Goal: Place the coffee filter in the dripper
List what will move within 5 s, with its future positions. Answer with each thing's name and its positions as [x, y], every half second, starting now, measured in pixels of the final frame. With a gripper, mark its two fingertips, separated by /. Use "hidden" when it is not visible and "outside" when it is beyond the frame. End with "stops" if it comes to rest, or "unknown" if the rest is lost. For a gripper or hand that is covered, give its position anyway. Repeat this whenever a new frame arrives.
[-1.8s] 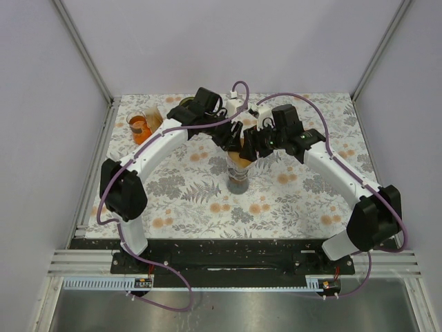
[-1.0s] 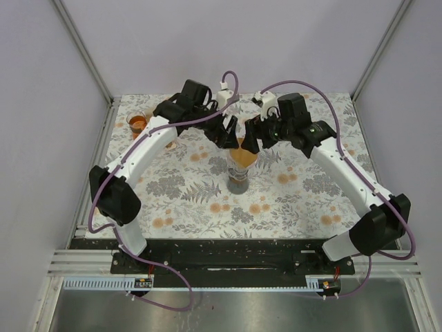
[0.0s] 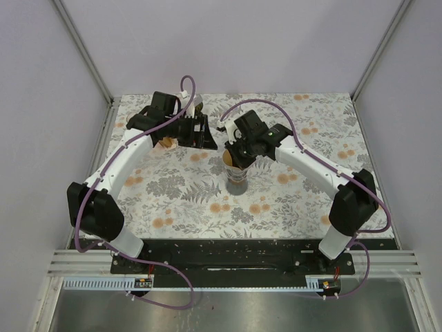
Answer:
brown paper coffee filter: [236, 156] [237, 156] [237, 156] [236, 156] [236, 156] [236, 155] [237, 155] [238, 154] [239, 153] [239, 154] [247, 154]
robot's left gripper: [203, 146]/[217, 147] [216, 152]/[227, 152] [222, 153]/[226, 152] [225, 153]/[226, 153] [224, 152]/[225, 152] [224, 152]/[226, 152] [220, 150]/[227, 151] [187, 130]/[203, 131] [153, 126]/[170, 123] stops
robot's right gripper: [234, 167]/[234, 167] [235, 167]/[235, 167] [235, 168]/[235, 168] [234, 165]/[234, 165] [232, 157]/[234, 155] [239, 148]/[245, 143] [241, 149]/[251, 143] [231, 151]/[235, 145] [205, 182]/[205, 180] [214, 183]/[214, 183] [229, 182]/[229, 182]

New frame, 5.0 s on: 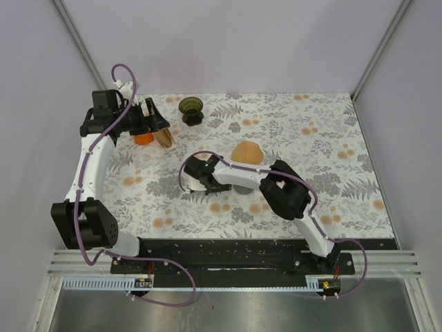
glass carafe with clear dripper: [244, 176] [265, 177] [279, 182] stops
brown paper coffee filter: [247, 154] [270, 155] [286, 160] stops
orange glass carafe: [140, 129] [140, 129] [140, 129] [140, 129] [140, 129] [140, 129] [140, 129] [140, 129] [141, 131] [143, 141] [165, 165]
robot's left gripper: [152, 127]/[169, 124] [152, 127]/[169, 124] [152, 127]/[169, 124] [145, 121]/[161, 121] [134, 112]/[153, 114] [126, 111]/[143, 112] [120, 113]/[136, 112] [124, 122]/[134, 122] [130, 123]/[130, 123] [130, 134]/[130, 134] [142, 163]/[143, 163]
robot's right gripper: [231, 182]/[231, 182] [252, 176]/[252, 176] [267, 177]/[267, 177] [263, 172]/[263, 171] [227, 152]/[238, 134] [228, 165]/[239, 148] [229, 168]/[240, 151] stops

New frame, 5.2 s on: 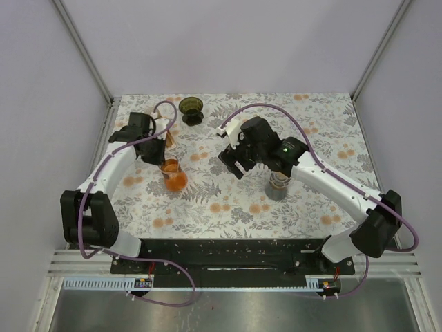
orange glass carafe: [173, 174] [200, 177] [211, 168] [205, 165] stops
robot's left gripper: [163, 163]/[164, 163] [196, 165]/[197, 166] [200, 160]/[201, 160] [194, 160]/[198, 159] [184, 147]/[201, 144] [173, 110]/[189, 104] [171, 110]/[184, 105] [175, 113]/[188, 108] [186, 114]/[186, 114] [188, 116]/[189, 115] [184, 107]/[184, 107]
robot's right gripper: [229, 169]/[242, 152] [235, 161]/[252, 144] [228, 154]/[247, 141] [214, 156]/[231, 147] [215, 150]/[232, 142] [223, 146]/[241, 138] [227, 151]/[245, 142] [229, 152]/[247, 142] [229, 152]/[248, 142] [232, 154]/[250, 144] [235, 154]/[254, 144]

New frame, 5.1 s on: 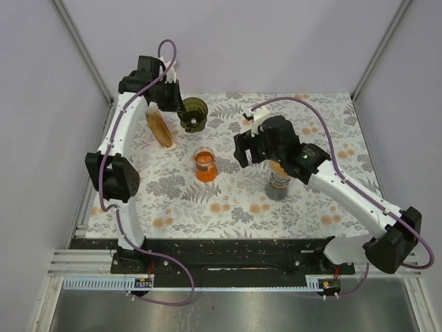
dark green dripper: [193, 114] [195, 134] [200, 145] [201, 148] stops
robot's left gripper: [184, 111]/[185, 111] [188, 130]/[189, 130] [197, 137]/[198, 137] [198, 141]/[199, 141] [198, 142]/[199, 142] [193, 139]/[199, 141] [176, 121]/[185, 123] [154, 108]/[158, 107] [159, 116]/[162, 115] [153, 121]/[157, 120] [155, 120]/[159, 119]
robot's right gripper: [235, 154]/[253, 144] [213, 143]/[230, 132] [209, 149]/[225, 140] [209, 148]/[225, 140] [209, 148]/[225, 140] [208, 149]/[225, 141] [209, 151]/[225, 142] [214, 154]/[230, 146] [218, 157]/[234, 147] stops

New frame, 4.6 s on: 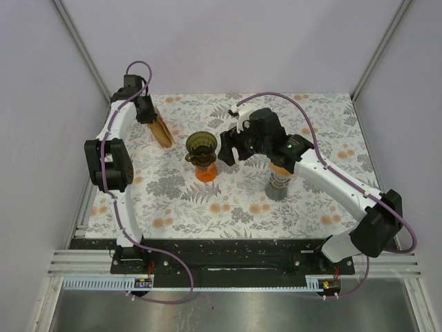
brown paper coffee filter: [160, 127] [160, 127] [160, 127] [160, 127] [160, 127] [159, 117] [160, 114] [159, 120] [168, 118] [166, 123] [168, 126]
robot's left gripper: [153, 122]/[157, 121] [156, 120]/[159, 119] [157, 119]/[160, 119] [157, 121]/[160, 120] [160, 123]/[160, 123] [157, 109]/[157, 109] [155, 102]/[155, 102] [159, 116]/[159, 116] [159, 119]/[159, 119] [161, 122]/[161, 122] [163, 122]/[163, 122]
robot's right gripper: [219, 156]/[235, 146] [219, 156]/[235, 145] [219, 157]/[235, 146] [219, 158]/[235, 147] [220, 157]/[235, 147] [221, 155]/[237, 144] [185, 132]/[205, 118] [161, 143]/[180, 127] [166, 130]/[180, 121] [159, 134]/[171, 124] [168, 123]/[169, 122]

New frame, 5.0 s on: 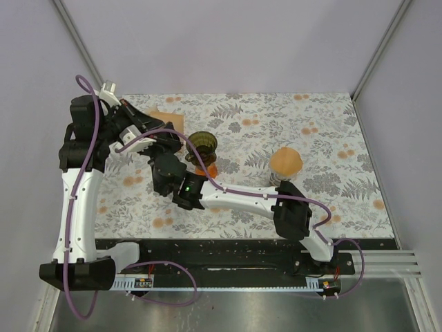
brown paper coffee filter: [168, 126] [170, 133] [183, 144] [192, 138] [202, 136] [200, 140] [200, 142] [200, 143] [201, 144] stops
robot's left gripper: [163, 122]/[163, 122] [158, 125]/[165, 120] [150, 115]/[163, 112] [161, 130]/[176, 132] [172, 132]/[185, 129] [181, 135]/[194, 134] [182, 137]/[192, 138] [189, 142]/[192, 143] [192, 143]/[193, 143] [194, 143]/[195, 143] [196, 143]/[197, 143]
robot's right gripper: [168, 123]/[169, 122] [171, 134]/[171, 134] [186, 132]/[186, 132] [190, 124]/[190, 124] [206, 131]/[206, 131] [203, 139]/[203, 139] [204, 144]/[204, 144] [204, 143]/[204, 143] [200, 140]/[213, 133] [211, 149]/[224, 143] [212, 148]/[217, 146]

